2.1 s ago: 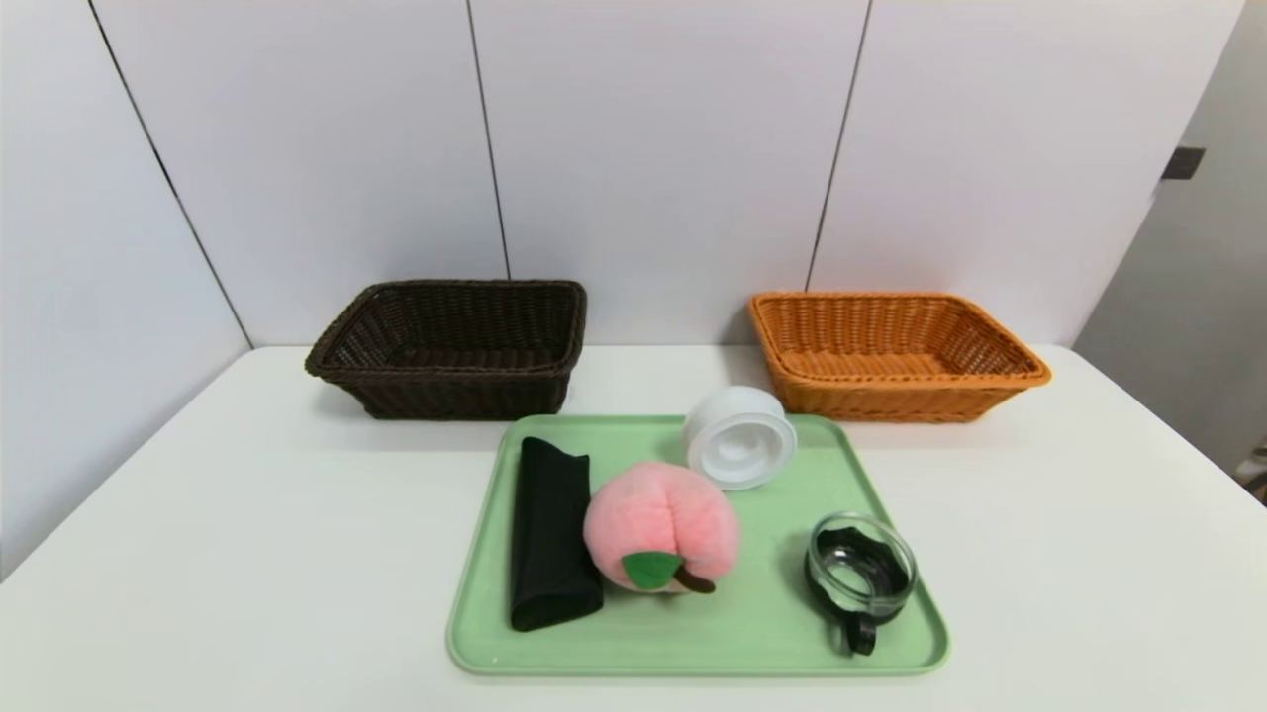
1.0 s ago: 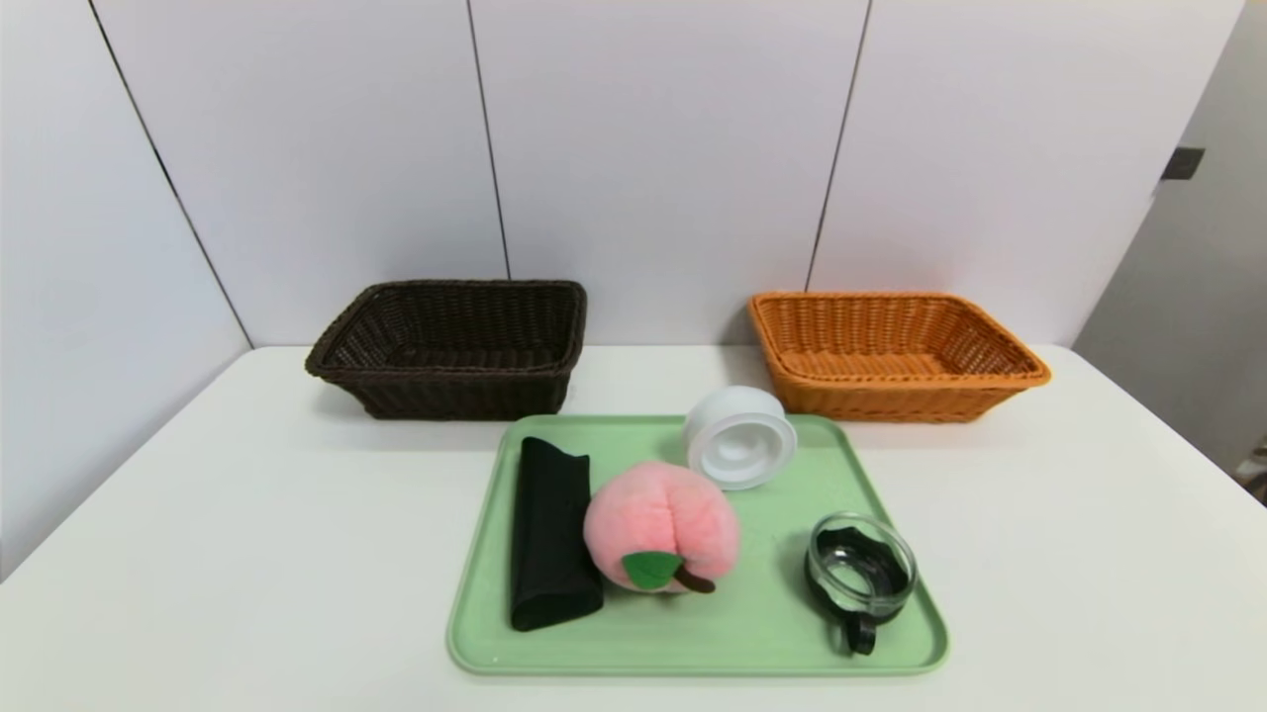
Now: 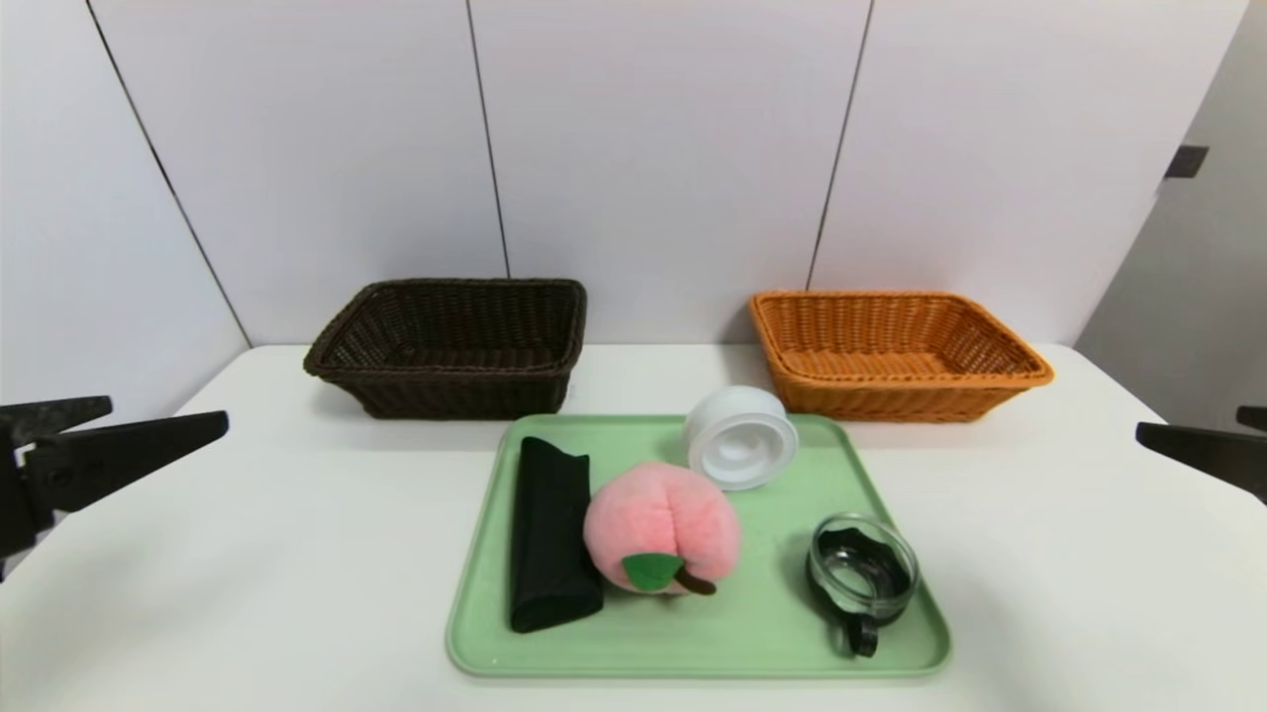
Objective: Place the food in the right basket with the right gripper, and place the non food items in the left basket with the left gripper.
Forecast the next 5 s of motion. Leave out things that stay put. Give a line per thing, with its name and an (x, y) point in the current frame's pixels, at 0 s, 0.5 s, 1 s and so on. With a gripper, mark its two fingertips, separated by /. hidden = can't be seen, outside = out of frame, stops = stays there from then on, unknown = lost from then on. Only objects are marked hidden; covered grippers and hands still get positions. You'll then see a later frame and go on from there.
robot's left gripper: (129, 406)/(235, 414) (315, 408)/(412, 416) (455, 411)/(558, 394) (523, 430)/(623, 420) (515, 445)/(615, 447) (509, 453)/(608, 453) (503, 469)/(599, 464) (505, 487)/(600, 478) (506, 499)/(602, 487) (507, 502)/(600, 491) (533, 500)/(575, 495)
robot's right gripper: (1130, 440)/(1224, 423) (1030, 441)/(1113, 419) (993, 454)/(1075, 435) (989, 470)/(1071, 453) stops

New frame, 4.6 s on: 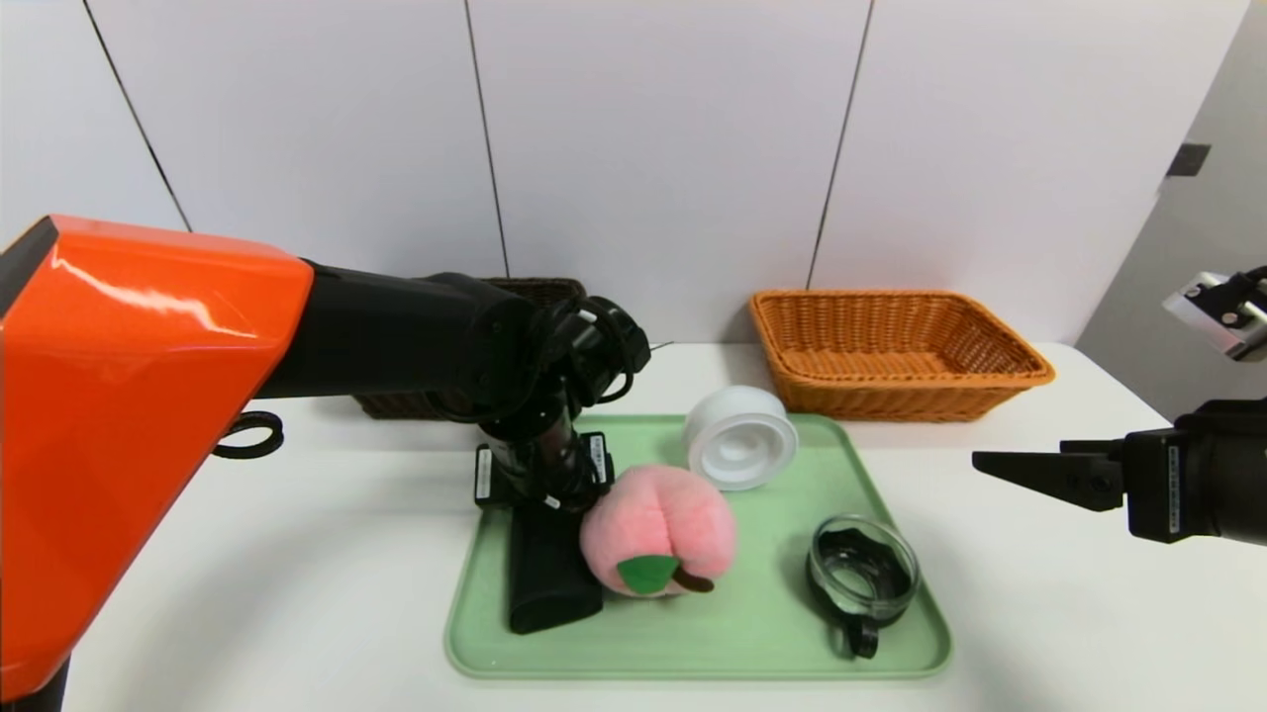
black glasses case: (554, 534) (547, 531) (537, 522) (520, 503) (484, 456) (432, 369) (375, 268) (367, 260) (382, 269) (399, 280) (416, 291)
robot's left gripper: (514, 501)/(594, 492) (535, 498)/(574, 494) (533, 487)/(566, 484) (518, 475)/(552, 471) (503, 437)/(538, 434) (447, 308)/(481, 309) (409, 249)/(433, 258) (405, 249)/(420, 266) (431, 258)/(442, 277) (441, 269)/(451, 288) (444, 270)/(462, 302)
robot's right gripper: (982, 464)/(1063, 451) (982, 464)/(1063, 450) (982, 465)/(1063, 451) (981, 461)/(1061, 447) (981, 459)/(1062, 445) (982, 452)/(1063, 439) (984, 449)/(1064, 435) (985, 448)/(1064, 433) (993, 445)/(1070, 429) (1028, 473)/(1083, 442) (1046, 465)/(1095, 430)

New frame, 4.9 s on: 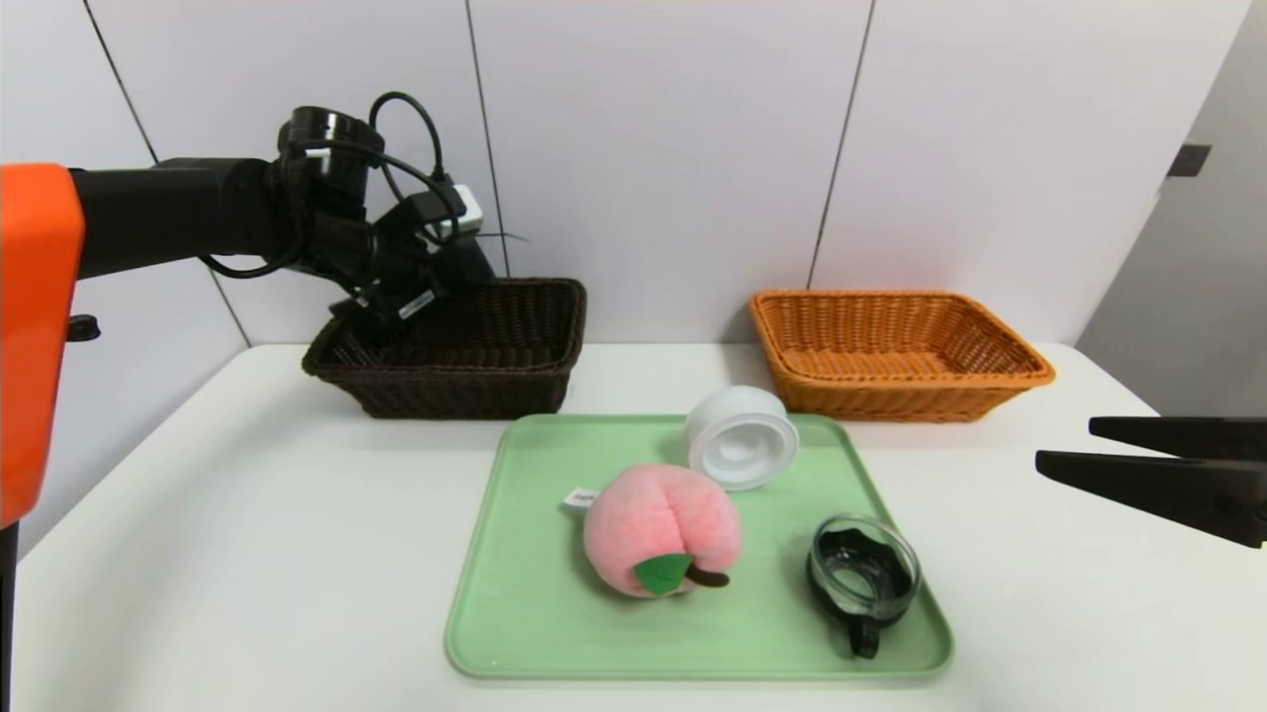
black glasses case: (414, 289) (428, 308) (442, 328) (455, 346) stops
robot's left gripper: (444, 271)/(460, 299) (434, 249)/(467, 297) (380, 206)/(451, 229) (329, 269)/(420, 262) (281, 406)/(386, 403) (231, 462)/(342, 467) (228, 466)/(340, 472) (229, 466)/(341, 472) (232, 469)/(343, 475) (240, 467)/(350, 473) (241, 478)/(352, 484)
robot's right gripper: (1046, 466)/(1094, 430) (1047, 470)/(1096, 434) (1052, 476)/(1099, 438) (1046, 485)/(1097, 449) (989, 466)/(1037, 426) (826, 435)/(880, 389) (698, 433)/(789, 399) (613, 483)/(730, 452) (609, 517)/(726, 487) (612, 533)/(724, 499) (613, 554)/(719, 518)

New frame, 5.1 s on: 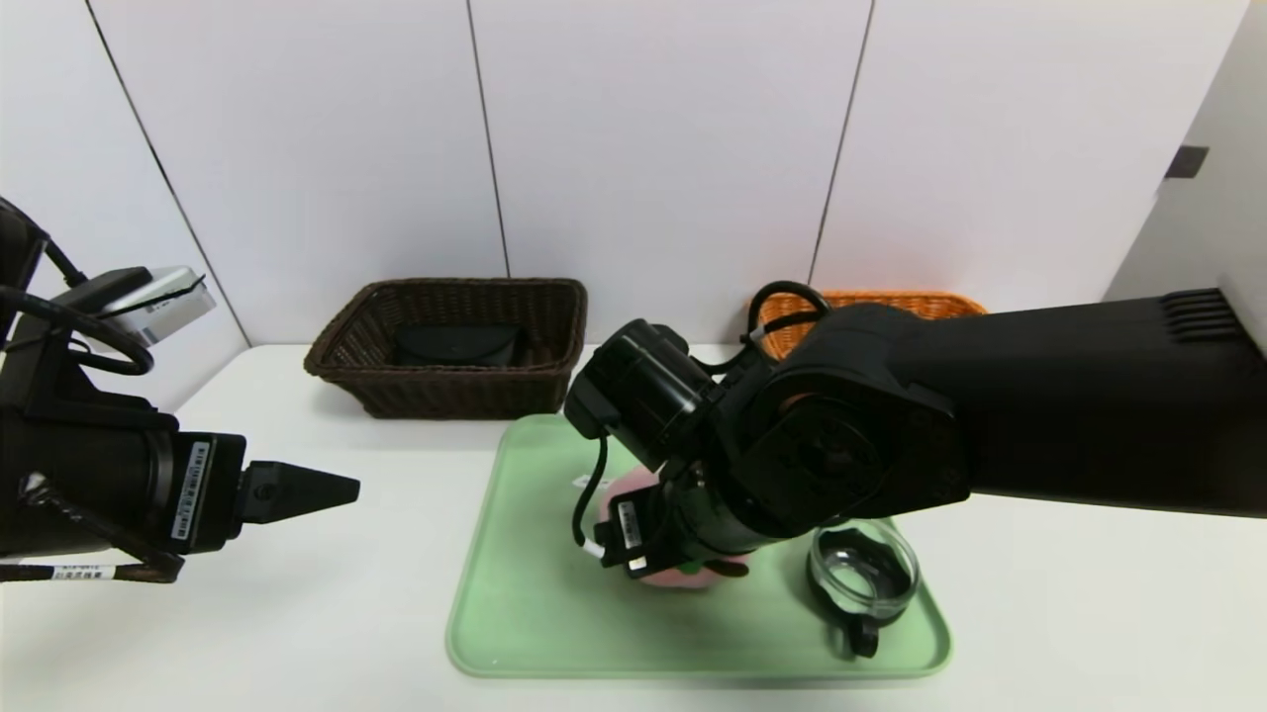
pink plush peach: (673, 524) (671, 526) (672, 482) (673, 434) (783, 303) (882, 277) (913, 304) (902, 329) (885, 336) (869, 344) (855, 350)
robot's left gripper: (241, 479)/(352, 485) (244, 475)/(353, 481) (244, 474)/(353, 481) (240, 471)/(350, 478) (245, 454)/(354, 460) (277, 393)/(378, 399) (276, 349)/(369, 360) (276, 349)/(368, 361) (277, 350)/(370, 363) (277, 352)/(370, 364) (271, 335)/(363, 345)
robot's right gripper: (613, 555)/(718, 519) (633, 545)/(687, 527) (635, 520)/(678, 507) (650, 443)/(696, 434) (778, 294)/(818, 295) (880, 275)/(915, 276) (901, 304)/(935, 306) (878, 328)/(935, 332) (871, 325)/(947, 330) (875, 309)/(960, 316) (882, 298)/(971, 305)

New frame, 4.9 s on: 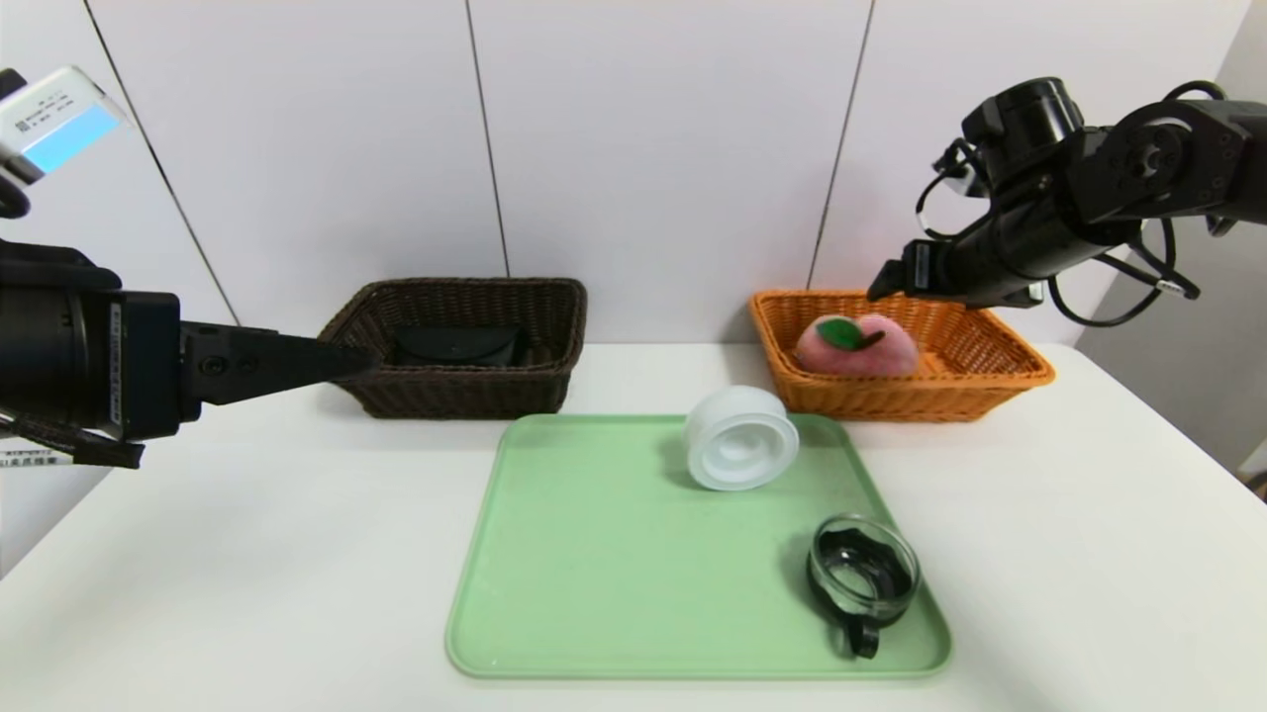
robot's left gripper: (273, 340)/(365, 351) (248, 291)/(339, 303) (241, 284)/(331, 296) (238, 274)/(328, 286) (232, 255)/(321, 285) (302, 224)/(392, 261) (424, 227)/(521, 269) (520, 258)/(618, 300) (621, 300)/(722, 352) (653, 310)/(744, 375) (696, 327)/(780, 385)
robot's right gripper: (881, 298)/(970, 305) (891, 290)/(984, 297) (916, 262)/(1015, 273) (977, 229)/(1084, 250) (1060, 239)/(1176, 267) (1116, 280)/(1228, 308) (1151, 317)/(1259, 338) (1177, 314)/outside (1231, 290)/outside (1237, 300)/outside (1222, 332)/outside

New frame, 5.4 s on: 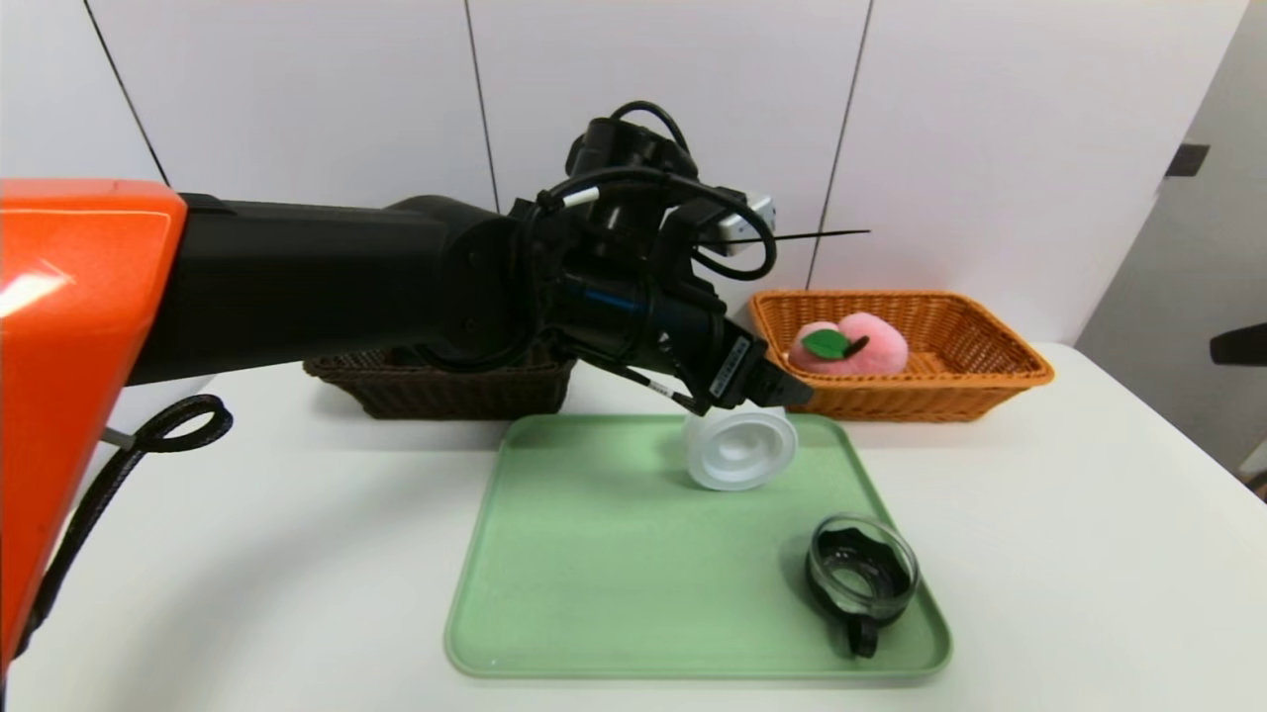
white round container: (740, 437) (740, 437) (740, 437) (740, 437) (740, 437) (740, 437) (747, 419) (702, 359) (622, 279) (557, 284) (501, 289)
robot's left gripper: (727, 335)/(809, 388) (741, 344)/(809, 396) (730, 357)/(778, 423) (720, 375)/(766, 440) (721, 387)/(767, 452) (729, 407)/(754, 443) (733, 400)/(748, 420) (719, 343)/(737, 363) (607, 262)/(626, 276) (493, 246)/(511, 256) (489, 278)/(506, 287)
robot's right gripper: (1229, 355)/outside (1245, 372)/outside (1250, 389)/outside (1245, 391)/outside (1248, 390)/outside (1259, 386)/outside (1260, 384)/outside (1257, 378)/outside stops

